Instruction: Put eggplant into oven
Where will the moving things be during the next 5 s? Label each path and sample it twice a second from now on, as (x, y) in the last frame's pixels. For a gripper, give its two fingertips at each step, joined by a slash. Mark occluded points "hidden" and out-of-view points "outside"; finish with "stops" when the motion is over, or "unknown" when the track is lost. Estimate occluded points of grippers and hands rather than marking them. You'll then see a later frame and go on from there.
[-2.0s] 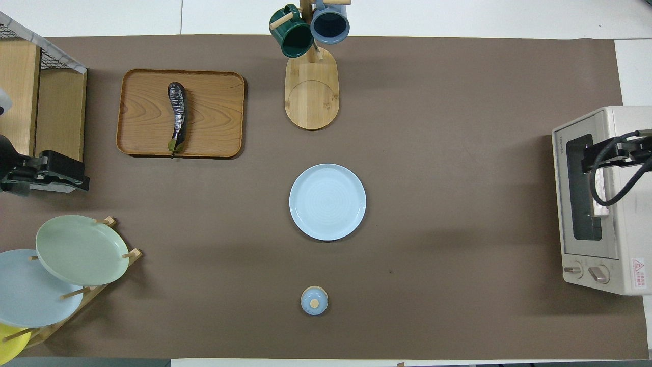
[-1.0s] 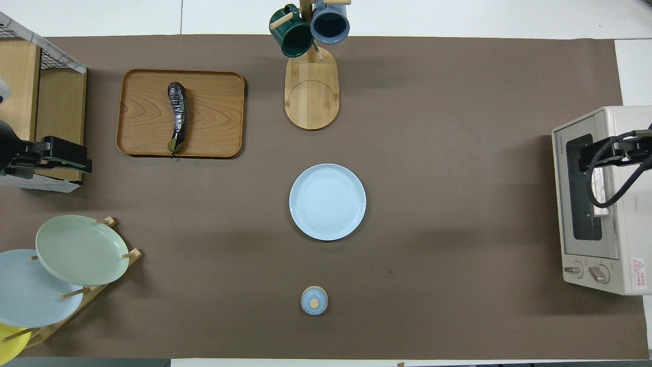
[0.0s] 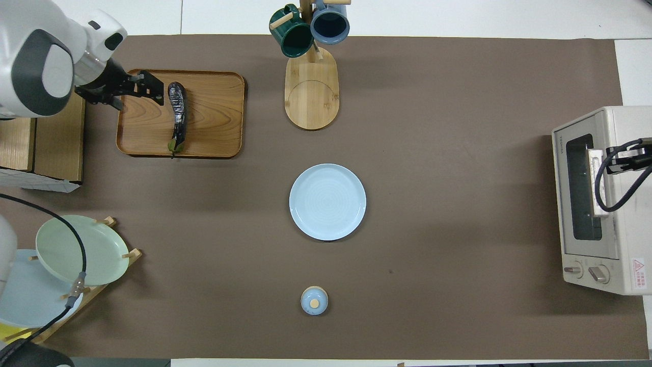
purple eggplant: (177, 117) (177, 117) (178, 117) (180, 117) (175, 113) (193, 131) (287, 183) (319, 202) (325, 205) (333, 202) (335, 202)
toaster oven door: (586, 187) (586, 187) (586, 187) (586, 187) (586, 187) (555, 188) (533, 190) stops
robot's left gripper: (158, 99)/(120, 103) (188, 99)/(154, 102) (198, 110)/(165, 112) (191, 112)/(174, 113) (183, 108)/(172, 109) (200, 122)/(186, 125) (295, 165)/(281, 168) (323, 190)/(311, 192) (327, 188)/(313, 191) (305, 162)/(267, 169) (193, 133)/(150, 139)
robot's right gripper: (612, 167)/(611, 167) (602, 172)/(602, 172) (599, 182)/(599, 182) (595, 188)/(595, 188) (594, 189)/(593, 189) (542, 191)/(541, 191) (501, 190)/(500, 190) (486, 192)/(486, 192) (479, 188)/(478, 188) (482, 191)/(460, 187) (455, 184)/(418, 186)

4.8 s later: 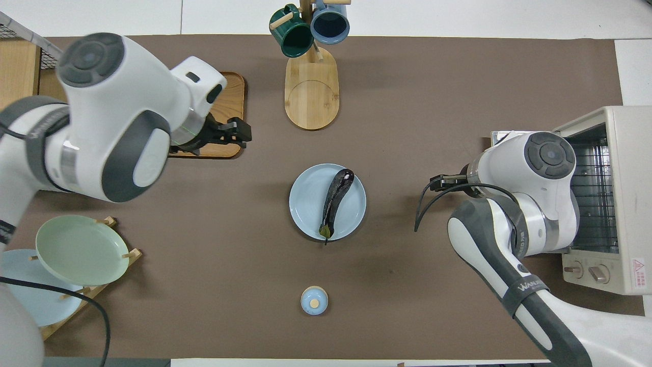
purple eggplant: (335, 202) (335, 202) (335, 202) (334, 202) (336, 201) (361, 194) hidden hidden hidden (577, 186) hidden
light blue plate: (327, 202) (327, 202) (327, 202) (326, 202) (334, 202) (359, 199) hidden (567, 183) (575, 188) (574, 188) hidden
robot's left gripper: (234, 139)/(192, 146) (139, 135)/(94, 140) (95, 154)/(43, 159) (92, 170)/(40, 173) (87, 168)/(33, 170) (89, 176)/(35, 177) (89, 173)/(35, 176) (84, 173)/(31, 176) stops
robot's right gripper: (471, 186)/(436, 187) (397, 189)/(358, 190) (309, 196)/(272, 194) (308, 202)/(282, 203) (308, 206)/(306, 206) (335, 200)/(334, 201) (451, 198)/(449, 198) (535, 193)/(533, 194) (541, 203)/(538, 204) (558, 202)/(539, 208) (505, 191)/(504, 191)

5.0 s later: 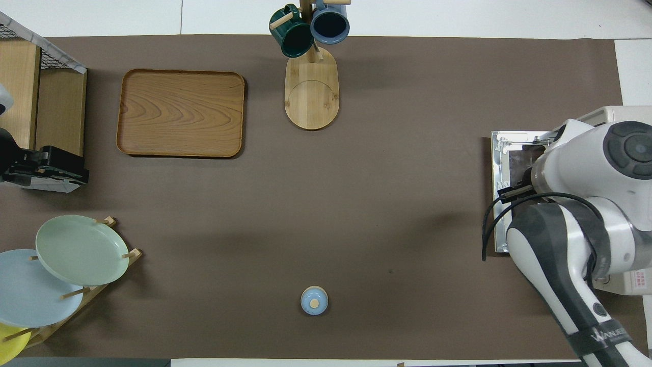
light blue plate: hidden (583, 191) (583, 191) (583, 191) hidden (599, 191) stops
toaster oven door: (529, 192) (529, 192) (529, 192) (531, 191) (558, 187) (586, 187) stops
robot's right gripper: (505, 191)/(504, 191) (473, 191)/(473, 191) (480, 192)/(480, 192) (490, 196)/(489, 196) (552, 185)/(552, 185) (601, 178)/(600, 178) (604, 165)/(588, 168) (640, 164)/(583, 172) (642, 165)/(585, 174) (642, 161)/(584, 169) (644, 160)/(586, 169)

